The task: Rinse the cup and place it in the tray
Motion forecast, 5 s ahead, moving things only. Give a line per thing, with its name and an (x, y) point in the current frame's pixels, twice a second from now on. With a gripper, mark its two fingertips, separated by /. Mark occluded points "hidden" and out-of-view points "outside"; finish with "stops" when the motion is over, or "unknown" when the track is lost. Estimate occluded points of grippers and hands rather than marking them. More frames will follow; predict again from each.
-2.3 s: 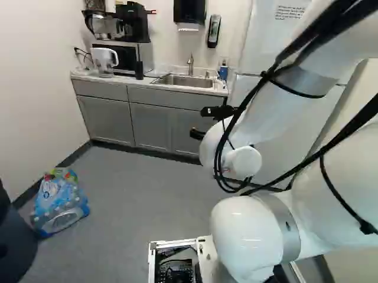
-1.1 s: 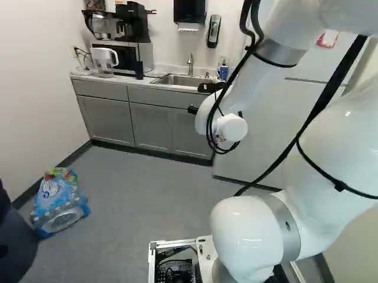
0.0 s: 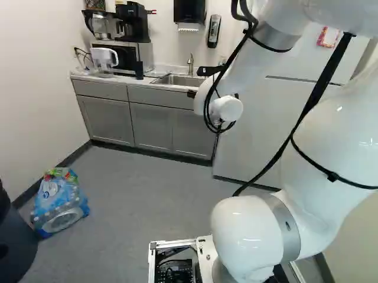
black two-finger gripper: (191, 93)/(222, 98) (190, 89)/(221, 93) (190, 86)/(221, 90) (190, 83)/(221, 87) (190, 80)/(222, 84) (190, 76)/(222, 80) (190, 70)/(223, 74) (191, 64)/(223, 68) (191, 58)/(224, 61) (192, 53)/(224, 57) (192, 53)/(224, 57)

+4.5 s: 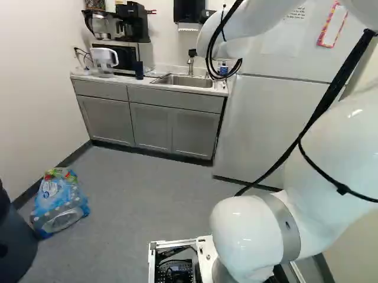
dark blue cup: (139, 70) (139, 70) (138, 71) (138, 72) (138, 74) (142, 75) (149, 77) (150, 80) (151, 82) (152, 85) (153, 89)
metal faucet handle: (191, 57) (191, 57) (192, 58) (193, 58) (195, 59) (200, 60) (210, 62) (214, 63) (219, 65) (225, 66) (233, 67)

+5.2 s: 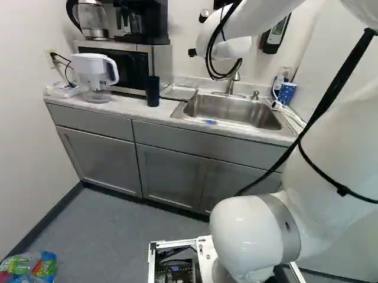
black two-finger gripper: (192, 53)/(224, 57) (192, 53)/(224, 57) (191, 53)/(224, 57) (196, 56)/(227, 60) (203, 60)/(234, 63) (207, 61)/(237, 65) (210, 64)/(239, 67) (211, 65)/(240, 68) (216, 65)/(245, 68) stops

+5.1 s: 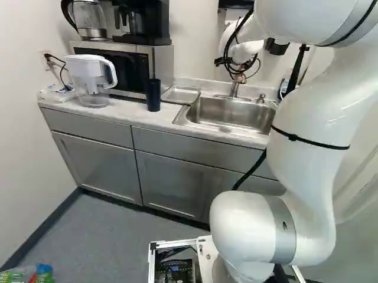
black two-finger gripper: (217, 65)/(246, 68) (216, 60)/(244, 63) (214, 58)/(242, 62) (211, 59)/(240, 62) (207, 59)/(237, 62) (202, 64)/(233, 67) (202, 73)/(233, 77) (205, 84)/(235, 87) (210, 91)/(242, 94) (217, 93)/(248, 96) (219, 93)/(251, 96)

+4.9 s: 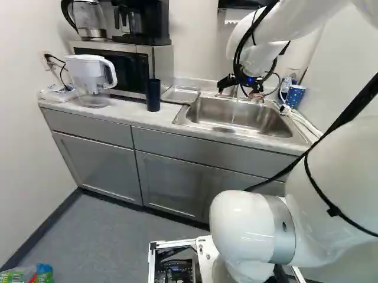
black two-finger gripper: (220, 93)/(252, 96) (213, 93)/(245, 96) (204, 93)/(236, 96) (194, 93)/(226, 96) (184, 93)/(216, 96) (173, 93)/(204, 95) (163, 93)/(193, 92) (156, 93)/(186, 91) (152, 95)/(181, 91) (150, 95)/(180, 91) (148, 93)/(179, 90)

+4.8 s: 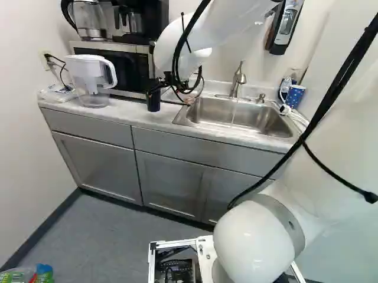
dark blue cup: (154, 95) (154, 95) (154, 95) (154, 95) (154, 95) (154, 95) (154, 95) (154, 95) (154, 94) (159, 90) (165, 84)
black two-finger gripper: (149, 94)/(179, 90) (148, 92)/(178, 89) (147, 90)/(177, 88) (145, 92)/(175, 91) (142, 95)/(172, 95) (140, 96)/(171, 96) (141, 95)/(168, 96) (143, 95)/(165, 95) (146, 94)/(162, 95) (151, 89)/(167, 90) (157, 83)/(173, 85)

